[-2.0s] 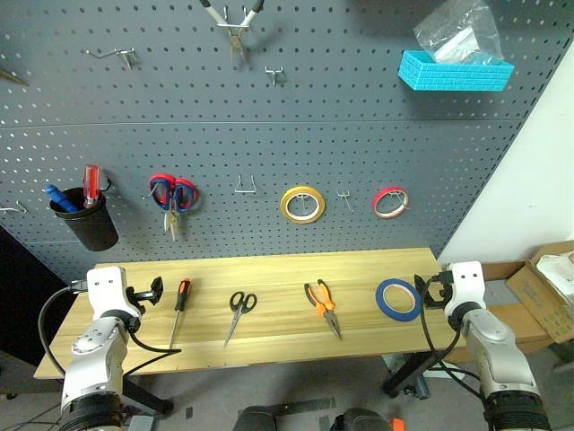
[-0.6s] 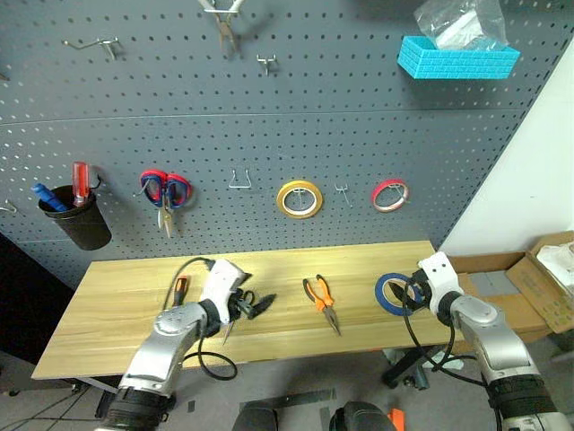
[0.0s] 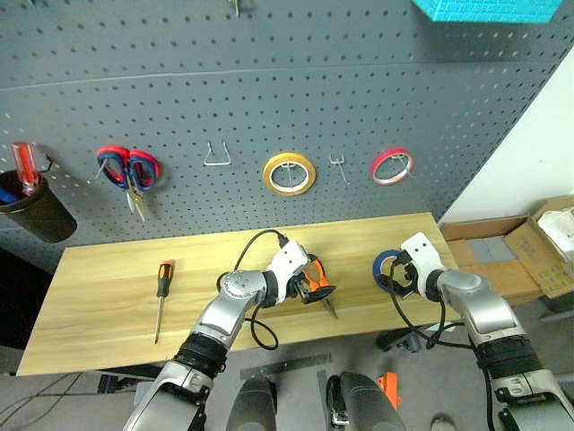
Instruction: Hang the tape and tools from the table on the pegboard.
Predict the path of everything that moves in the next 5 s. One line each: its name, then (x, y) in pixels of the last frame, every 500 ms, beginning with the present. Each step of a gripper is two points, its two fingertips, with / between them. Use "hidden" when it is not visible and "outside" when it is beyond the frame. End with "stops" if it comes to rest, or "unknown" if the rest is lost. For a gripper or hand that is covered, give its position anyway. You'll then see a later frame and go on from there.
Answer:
blue tape roll: (395, 272) (399, 260) (400, 259) (399, 257) (394, 243) (384, 189) (377, 162) (346, 169) (345, 168) (354, 169) (353, 168)
orange-handled pliers: (319, 284) (320, 273) (321, 271) stops
black and orange screwdriver: (162, 297) (157, 287) (157, 286) (157, 285) (159, 283) (161, 283) (161, 283) (162, 282) stops
left gripper: (317, 258)/(336, 287) (326, 259)/(343, 292) (325, 265)/(341, 299) (319, 256)/(337, 289) (288, 241)/(312, 267) (268, 227)/(292, 244) (265, 227)/(290, 242) (261, 236)/(287, 251) (238, 287)/(268, 309) (223, 293)/(257, 316) (218, 286)/(252, 309)
right gripper: (376, 277)/(401, 254) (368, 285)/(391, 255) (375, 271)/(396, 248) (383, 270)/(392, 257) (378, 268)/(384, 260) (369, 219)/(373, 208) (364, 195)/(366, 181) (352, 220)/(363, 190) (327, 268)/(345, 242) (309, 273)/(323, 248) (306, 266)/(314, 246)

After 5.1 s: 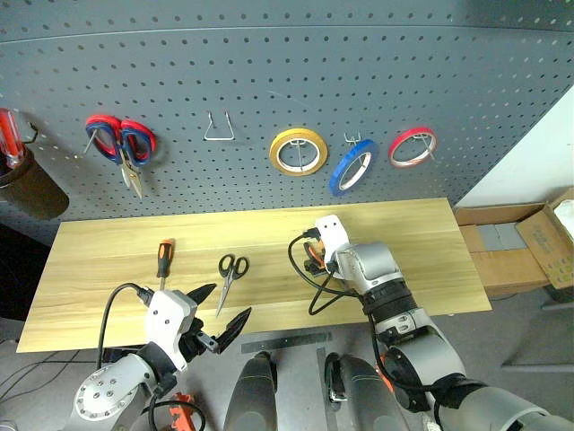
blue tape roll: (353, 168) (361, 167) (364, 167) (363, 166) (371, 166) stops
orange-handled pliers: (324, 268) (330, 262) (336, 244) (263, 162) (252, 96) (253, 67) (241, 60) (206, 61) (222, 75) (228, 92) (232, 101)
small black scissors: (230, 280) (230, 280) (231, 280) (232, 277) (236, 276) (238, 274) stops
black and orange screwdriver: (163, 277) (163, 277) (164, 276) (166, 273) (170, 270) (172, 268) stops
left gripper: (217, 285)/(251, 307) (215, 280)/(251, 301) (207, 264)/(243, 277) (172, 215)/(205, 215) (156, 206)/(190, 205) (144, 203)/(179, 201) (138, 205)/(173, 204) (139, 207)/(172, 207) (139, 209)/(173, 209) (140, 204)/(176, 202) (142, 198)/(179, 195)
right gripper: (305, 265)/(312, 246) (313, 251)/(323, 242) (315, 242)/(331, 229) (239, 160)/(273, 139) (221, 89)/(264, 70) (221, 55)/(266, 39) (210, 53)/(255, 28) (178, 65)/(220, 18) (194, 83)/(233, 45) (203, 99)/(242, 64) (203, 109)/(244, 76)

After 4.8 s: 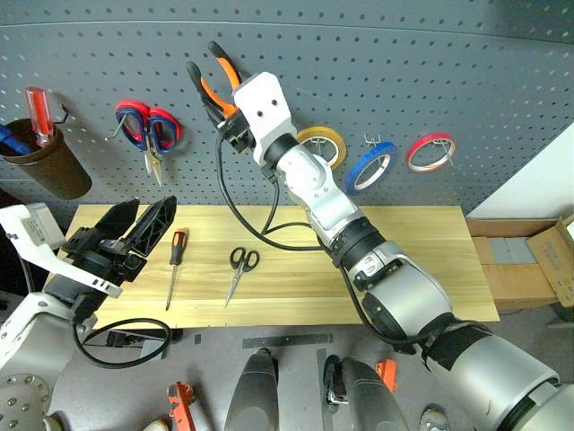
blue tape roll: (371, 168) (376, 167) (378, 167) (372, 166) (367, 163) (363, 159) (354, 157) (352, 156) (355, 156) (360, 160) (366, 164)
orange-handled pliers: (227, 98) (239, 106) (242, 114) (235, 115) (225, 113) (216, 112) (207, 110) (204, 110) (203, 110) (213, 111) (226, 113)
small black scissors: (240, 273) (240, 273) (242, 273) (238, 274) (235, 274) (232, 274) (228, 274) (226, 274) (214, 250) (185, 218) (152, 185)
black and orange screwdriver: (175, 266) (175, 266) (177, 265) (173, 268) (169, 269) (165, 271) (161, 272) (160, 273) (158, 274) (163, 272) (169, 269)
left gripper: (138, 199)/(176, 196) (147, 197)/(184, 195) (160, 221)/(194, 220) (193, 259)/(233, 257) (201, 273)/(240, 271) (203, 281)/(240, 279) (209, 285)/(235, 285) (217, 285)/(227, 285) (206, 263)/(214, 263) (180, 235)/(189, 234) (151, 206)/(161, 205)
right gripper: (203, 103)/(240, 72) (204, 117)/(248, 82) (245, 154)/(283, 113) (299, 264)/(312, 215) (316, 297)/(321, 246) (322, 310)/(324, 260) (326, 318)/(326, 268) (324, 314)/(324, 264) (314, 271)/(326, 223) (308, 236)/(327, 192) (304, 206)/(325, 165)

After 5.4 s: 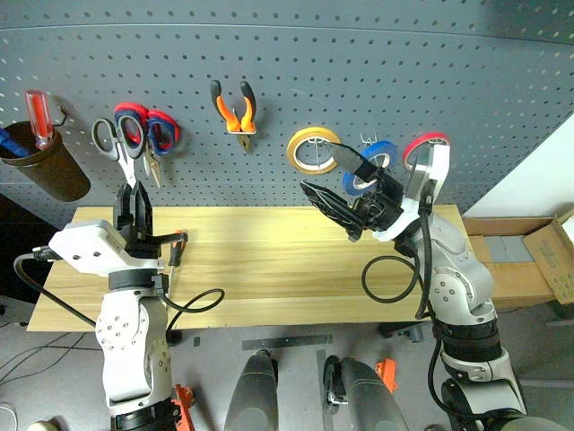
blue tape roll: (370, 168) (367, 168) (369, 168) (369, 167) (368, 165) (366, 161) (360, 158) (355, 154) (355, 155) (360, 155) (369, 156)
orange-handled pliers: (237, 115) (238, 115) (238, 115) (236, 115) (232, 114) (226, 110) (214, 108) (203, 106) (203, 106) (210, 104) (218, 101)
small black scissors: (126, 158) (125, 161) (128, 150) (128, 143) (131, 146) (128, 145) (113, 145) (98, 145) (98, 144) (104, 141) (110, 134)
black and orange screwdriver: (174, 267) (174, 267) (174, 267) (173, 267) (171, 268) (166, 268) (157, 271) (149, 273) (114, 238) (56, 172) hidden
left gripper: (127, 183)/(138, 181) (127, 185)/(137, 183) (123, 187)/(155, 182) (111, 228)/(156, 214) (96, 251)/(142, 238) (104, 249)/(149, 244) (121, 250)/(152, 246) (137, 251)/(156, 249) (106, 218)/(119, 216) (46, 156)/(58, 154) (15, 85)/(20, 83)
right gripper: (300, 182)/(325, 144) (300, 184)/(325, 145) (302, 187)/(327, 148) (285, 217)/(311, 175) (249, 249)/(273, 203) (225, 268)/(244, 220) (224, 266)/(243, 219) (223, 264)/(243, 217) (212, 212)/(241, 173) (201, 156)/(239, 126) (203, 153)/(239, 123)

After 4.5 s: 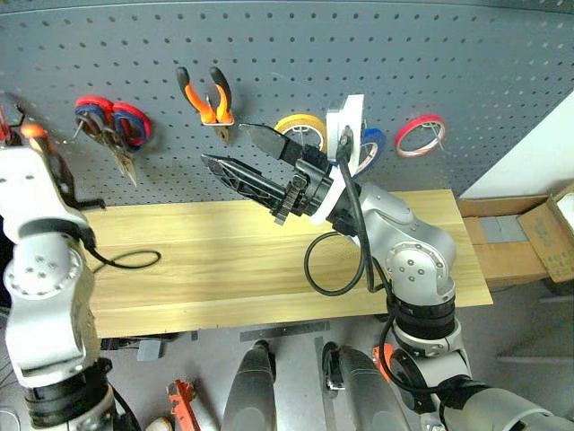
blue tape roll: (360, 155) (369, 156) (374, 156) (375, 156) (377, 156) (380, 157) (382, 159) (380, 158) (373, 158) stops
orange-handled pliers: (210, 104) (218, 101) (228, 98) (236, 95) (237, 95) (240, 95) (246, 95) (246, 94) (238, 95) stops
small black scissors: (104, 141) (110, 134) (121, 129) (131, 126) (133, 125) (135, 124) (142, 123) (144, 123) (136, 125) (131, 126) (131, 126)
black and orange screwdriver: (56, 172) hidden hidden hidden hidden hidden hidden hidden hidden hidden (9, 120)
left gripper: (46, 156)/(58, 154) (15, 85)/(20, 83) (0, 37)/(0, 35) (2, 11)/(10, 10) (1, 0)/(6, 0) outside outside (0, 45)/(0, 42) (0, 71)/(0, 68) (0, 91)/(0, 88) (0, 81)/(2, 78)
right gripper: (201, 156)/(239, 126) (203, 153)/(239, 123) (201, 150)/(238, 121) (197, 150)/(235, 122) (196, 153)/(234, 123) (195, 155)/(233, 124) (196, 155)/(234, 125) (201, 160)/(239, 131) (206, 164)/(243, 135) stops

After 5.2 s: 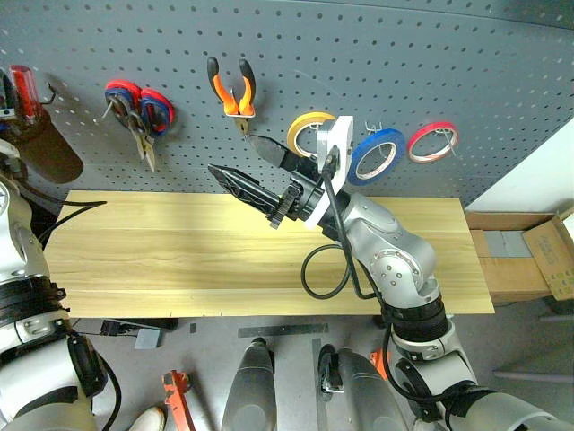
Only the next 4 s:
blue tape roll: (375, 157) (374, 157) (374, 157) (373, 157) (373, 156) (377, 157) (386, 160) stops
orange-handled pliers: (235, 97) (235, 97) (235, 97) (235, 97) (236, 97) (238, 96) (251, 95) (259, 97) (259, 101)
small black scissors: (131, 126) (131, 126) (131, 126) (131, 126) (132, 126) (134, 124) (148, 121) (158, 122) (161, 125)
black and orange screwdriver: (9, 120) (14, 116) (13, 114) (15, 113) (26, 115) (37, 112) (55, 104) hidden (73, 109)
left gripper: (0, 74)/(3, 70) (0, 68)/(6, 65) (0, 65)/(5, 63) (2, 67)/(8, 64) (12, 83)/(24, 80) (8, 80)/(24, 78) (6, 37)/(76, 48) (113, 101)/(181, 110) (187, 210)/(231, 204)
right gripper: (208, 165)/(244, 136) (209, 170)/(245, 139) (211, 175)/(247, 141) (213, 187)/(246, 151) (223, 201)/(253, 164) (229, 205)/(258, 165) (255, 193)/(284, 154) (300, 201)/(333, 170) (338, 217)/(375, 197)

